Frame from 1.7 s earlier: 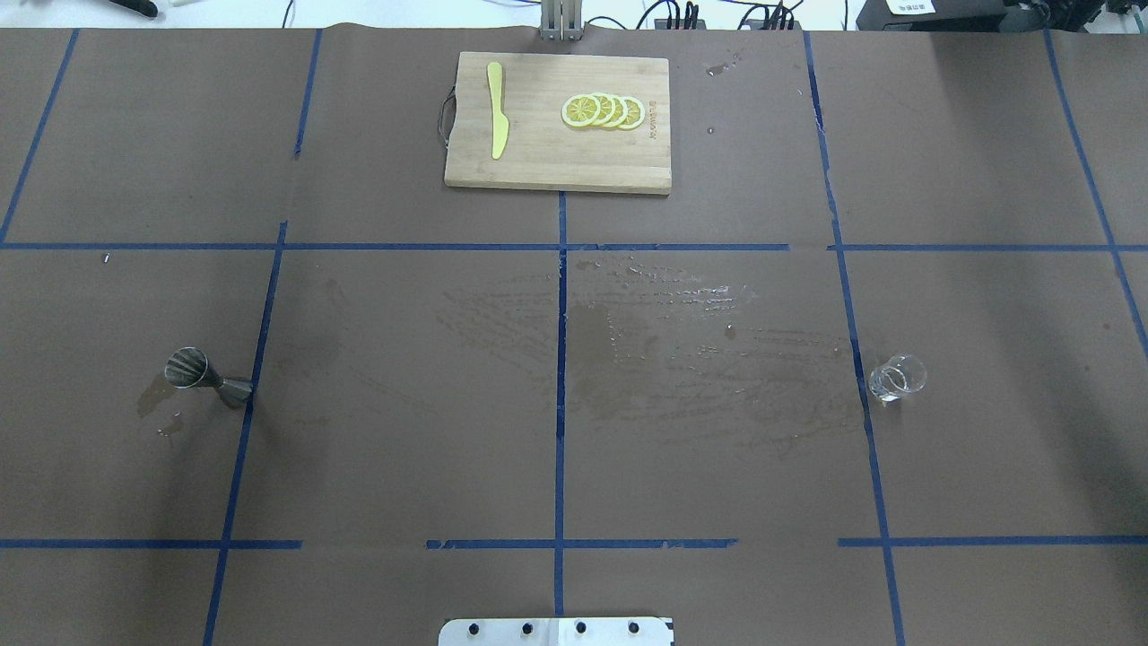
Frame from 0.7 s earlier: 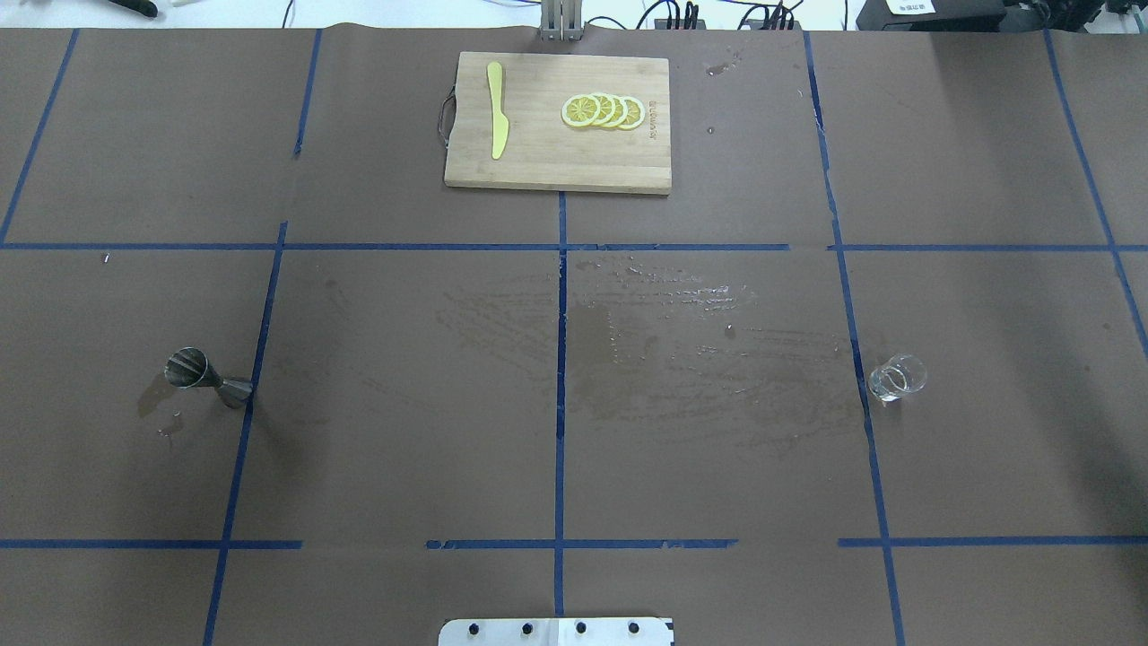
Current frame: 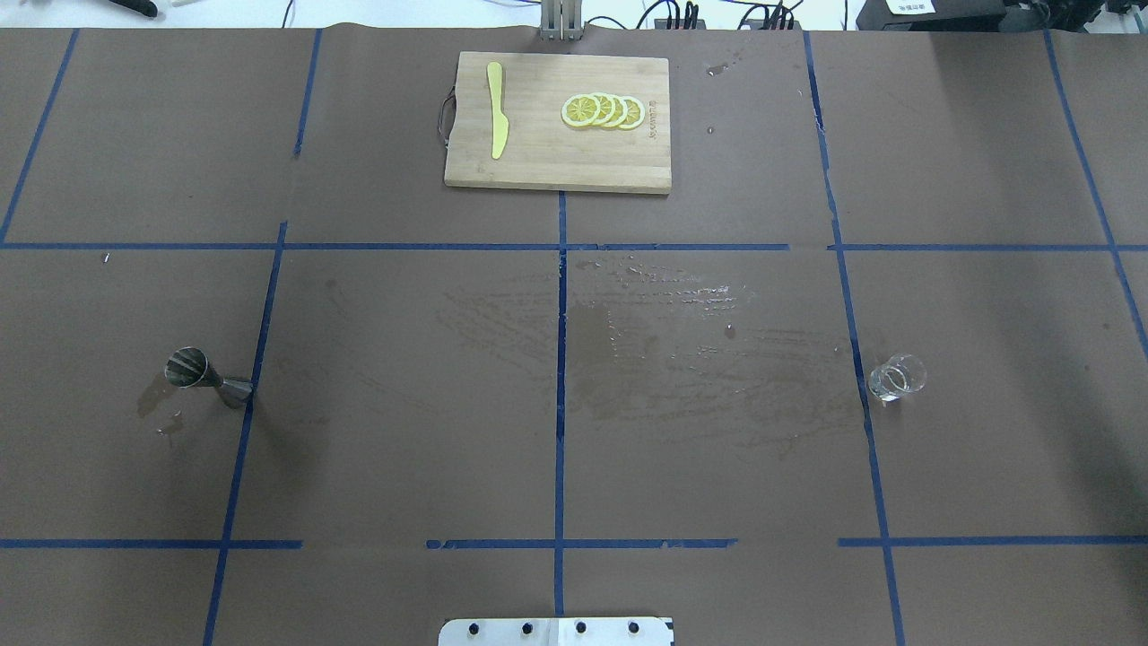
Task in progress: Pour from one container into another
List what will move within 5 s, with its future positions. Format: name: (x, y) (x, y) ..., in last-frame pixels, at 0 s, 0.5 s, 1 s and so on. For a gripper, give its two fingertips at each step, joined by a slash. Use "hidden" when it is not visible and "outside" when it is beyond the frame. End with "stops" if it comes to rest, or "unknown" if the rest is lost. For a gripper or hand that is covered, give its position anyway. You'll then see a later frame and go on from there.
robot's left gripper: outside outside (32, 240)/(95, 259) (87, 315)/(145, 325) (95, 348)/(167, 362) (141, 372)/(212, 386) (175, 379)/(244, 391) (175, 379)/(243, 386) (200, 378)/(260, 384) (203, 373)/(245, 377) (209, 368)/(235, 370)
robot's right gripper: outside outside outside (1146, 293)/outside stops

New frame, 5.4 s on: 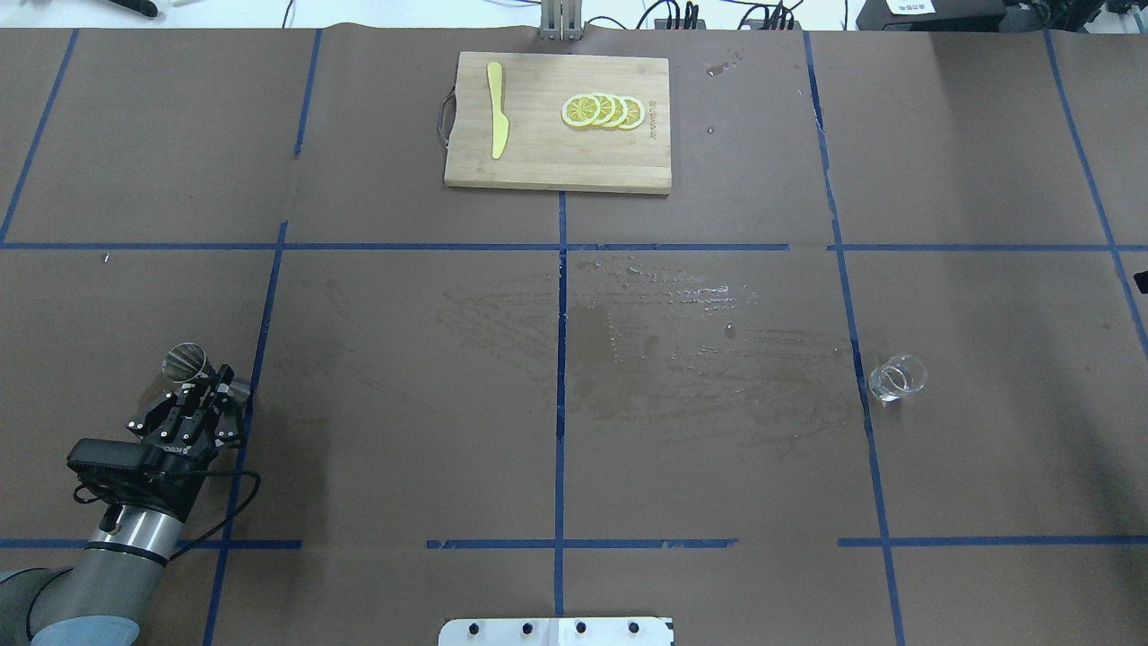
steel double-cone jigger: (204, 373) (184, 361) (191, 363) (199, 366) (211, 367) (231, 363) (302, 348) (377, 327) (412, 312) stops
robot's left gripper: (208, 366)/(223, 368) (194, 355)/(210, 357) (205, 358)/(221, 361) (214, 361)/(229, 364) (218, 363)/(233, 366) (234, 361)/(249, 364) (315, 341)/(331, 346) (391, 320)/(406, 328) (417, 307)/(431, 315) (422, 306)/(436, 314) (426, 305)/(440, 313)
robot's right gripper: (1141, 283)/outside (1120, 255)/outside (975, 255)/(1032, 240) (887, 327)/(949, 310) (880, 373)/(948, 358) (883, 407)/(952, 396) (886, 414)/(954, 405) (866, 419)/(932, 411) (858, 410)/(923, 404) (863, 387)/(927, 384) (861, 375)/(922, 374)

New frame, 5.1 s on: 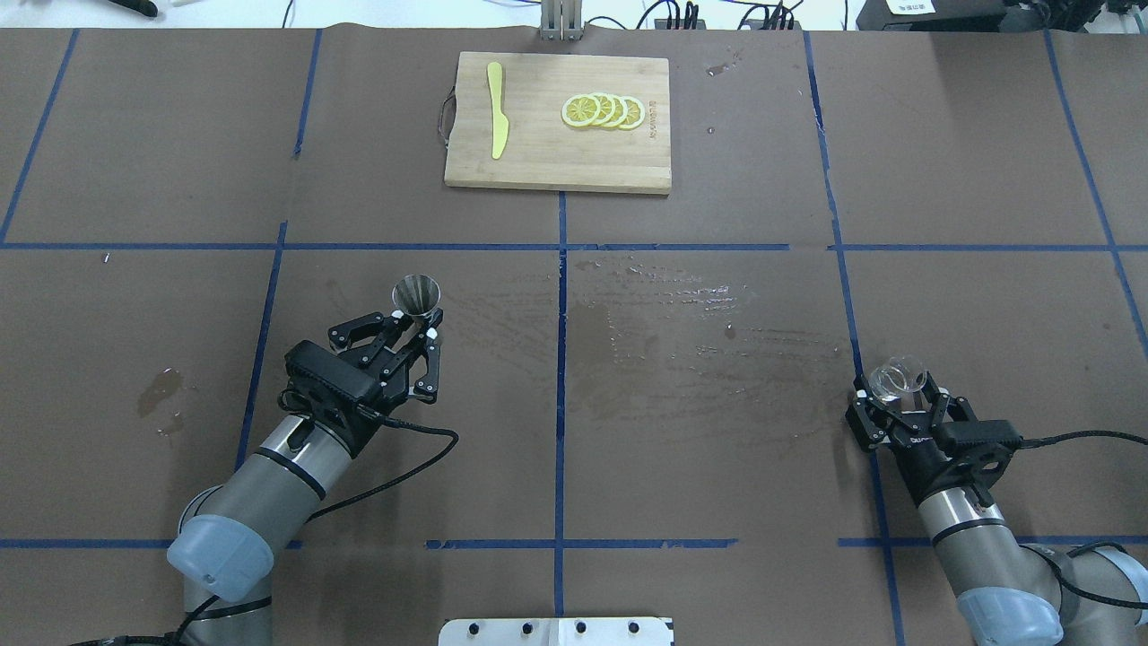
steel double-cone jigger: (422, 309) (424, 309) (426, 309) (444, 315) (510, 328) (557, 334) (569, 334) (570, 336) hidden hidden hidden
small clear glass beaker: (897, 379) (894, 380) (891, 374) (875, 355) (825, 323) (758, 291) (694, 266) (636, 250) (629, 258) (622, 266) (621, 271)
robot's left gripper: (426, 304)/(440, 312) (427, 304)/(441, 312) (429, 304)/(443, 312) (443, 309)/(457, 318) (524, 333)/(536, 344) (560, 337)/(571, 348) (569, 335)/(581, 346) (573, 337)/(586, 348) (578, 335)/(590, 345) stops
robot's right gripper: (859, 374)/(919, 373) (856, 372)/(908, 371) (862, 361)/(897, 360) (843, 343)/(880, 339) (785, 317)/(822, 309) (735, 292)/(775, 279) (654, 259)/(698, 243) (623, 255)/(665, 234) (608, 272)/(646, 245) (614, 279)/(647, 247) (620, 285)/(648, 250)

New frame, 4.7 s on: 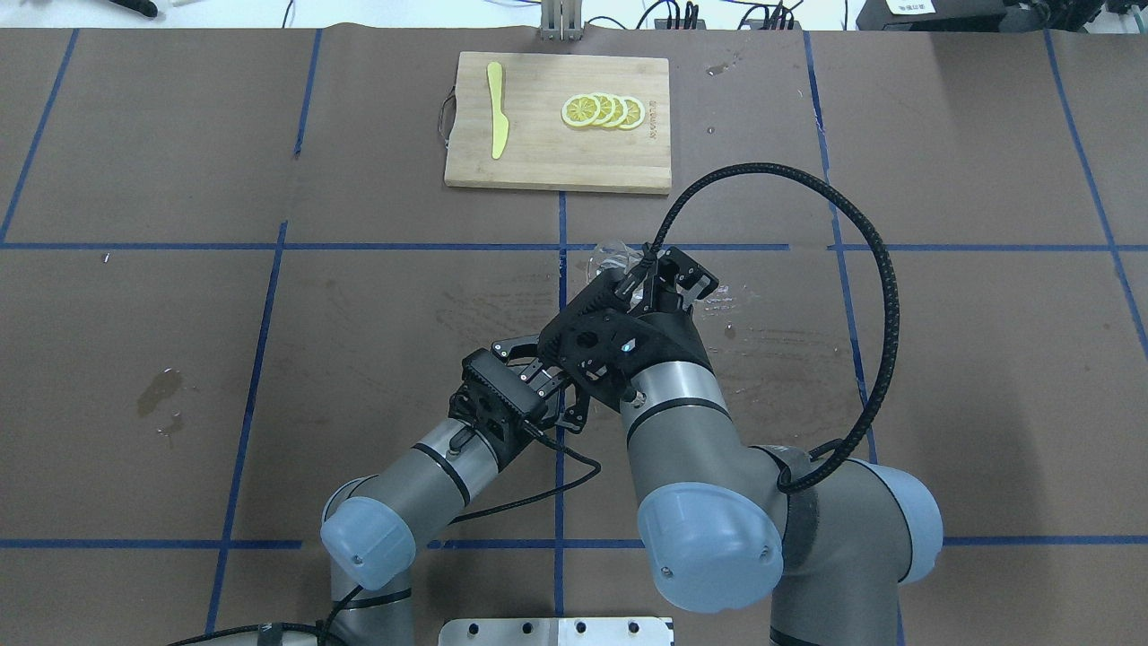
steel double-cone jigger: hidden hidden hidden (588, 332) (590, 332) (590, 332) (590, 332) (590, 332) (580, 329) (536, 318) (491, 306)
small clear glass beaker: (619, 269) (623, 273) (622, 276) (614, 276) (615, 276) (618, 276) (621, 276) (620, 275) (628, 271) (671, 273) (713, 274)
robot's left gripper: (584, 335)/(596, 345) (586, 335)/(599, 345) (588, 334)/(601, 345) (589, 334)/(602, 345) (591, 334)/(604, 344) (591, 334)/(604, 344) (591, 335)/(603, 345) (592, 335)/(604, 345) (593, 332)/(605, 343) (581, 318)/(594, 328) (485, 299)/(499, 308)
robot's right gripper: (616, 281)/(647, 248) (628, 285)/(654, 249) (625, 285)/(648, 247) (623, 283)/(643, 244) (629, 282)/(644, 242) (636, 280)/(648, 239) (639, 281)/(648, 239) (637, 279)/(646, 237) (630, 272)/(651, 232) (632, 270)/(673, 245) (699, 279)/(743, 263)

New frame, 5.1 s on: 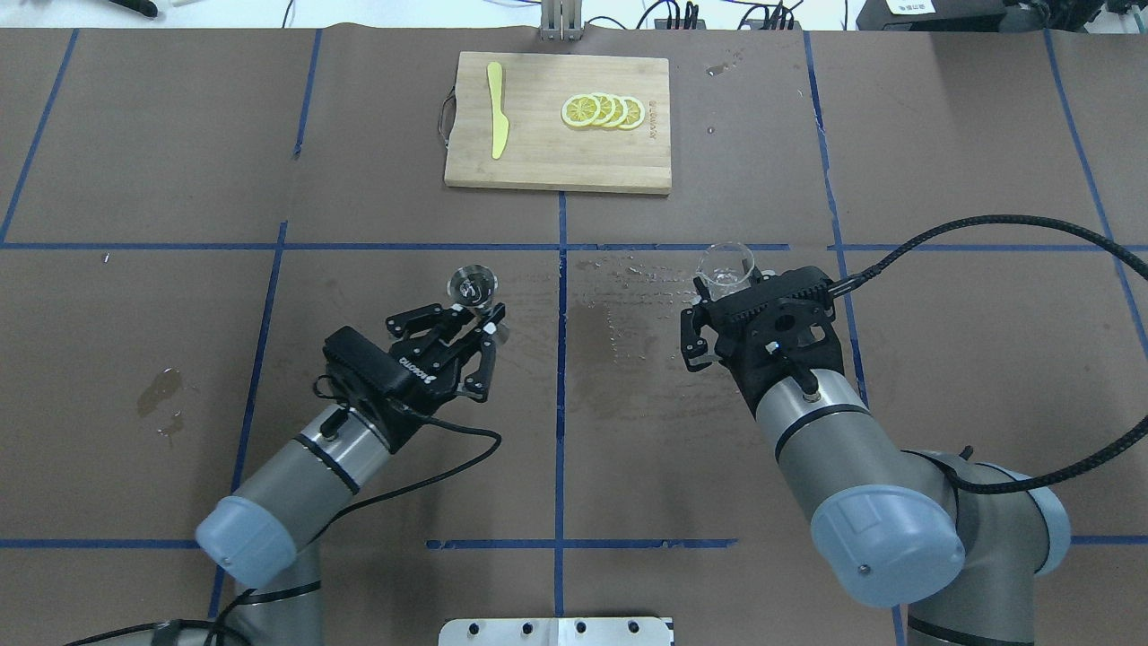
steel double-cone jigger: (479, 303) (361, 328) (244, 353) (126, 377) (121, 384) (122, 389) (125, 393) (128, 397) (134, 406) stops
small clear glass beaker: (725, 275) (739, 270) (754, 266) (769, 262) stops
robot's left gripper: (438, 303)/(452, 312) (236, 327)/(249, 335) (128, 332)/(144, 338) (134, 369)/(149, 375) (136, 378)/(150, 384) (137, 383)/(151, 389) (142, 386)/(156, 391) (144, 392)/(158, 397) (145, 396)/(162, 404) (143, 398)/(168, 408) (124, 399)/(175, 422)
robot's right gripper: (714, 278)/(757, 262) (741, 269)/(784, 254) stops

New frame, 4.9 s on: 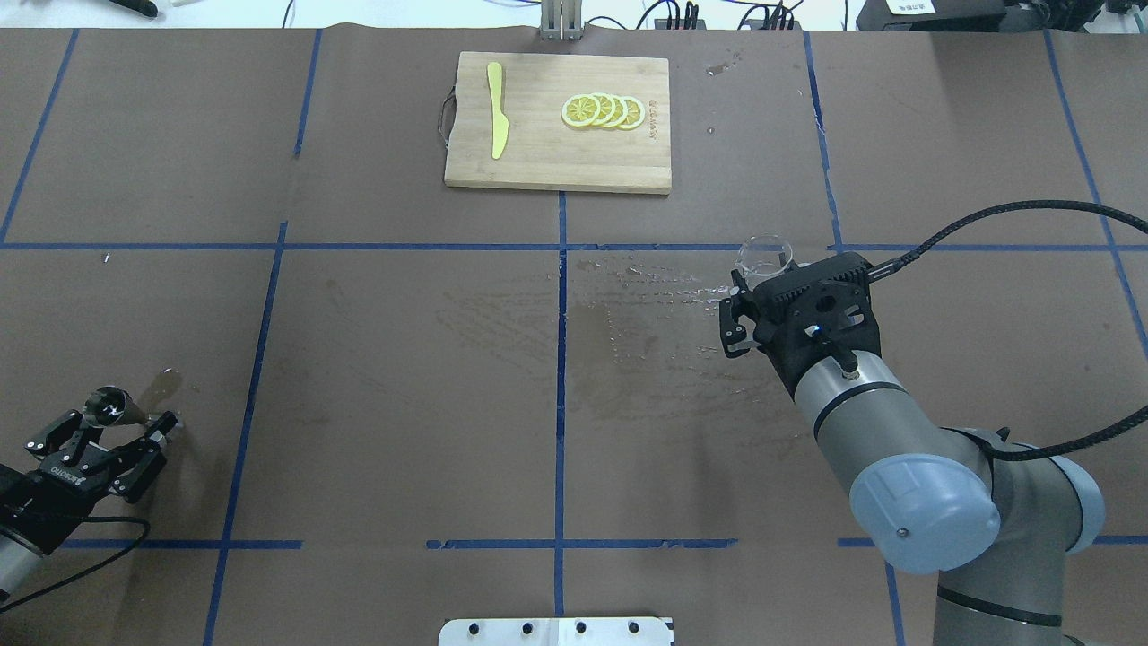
small clear glass beaker: (764, 264) (764, 264) (764, 264) (766, 265) (769, 271) (812, 284) (855, 298) (909, 309) (921, 322) (887, 338) (883, 341)
robot's left gripper: (135, 398)/(172, 414) (110, 411)/(166, 442) (73, 440)/(118, 483) outside/(17, 508) outside outside/(16, 252) outside outside outside outside outside
robot's right gripper: (737, 273)/(780, 258) (738, 272)/(780, 257) (738, 273)/(781, 258) (739, 274)/(782, 259) (738, 277)/(780, 262) (730, 283)/(770, 272) (807, 299)/(845, 290) (874, 307)/(911, 302) (890, 312)/(924, 310) (868, 345)/(907, 339) (855, 356)/(906, 347)

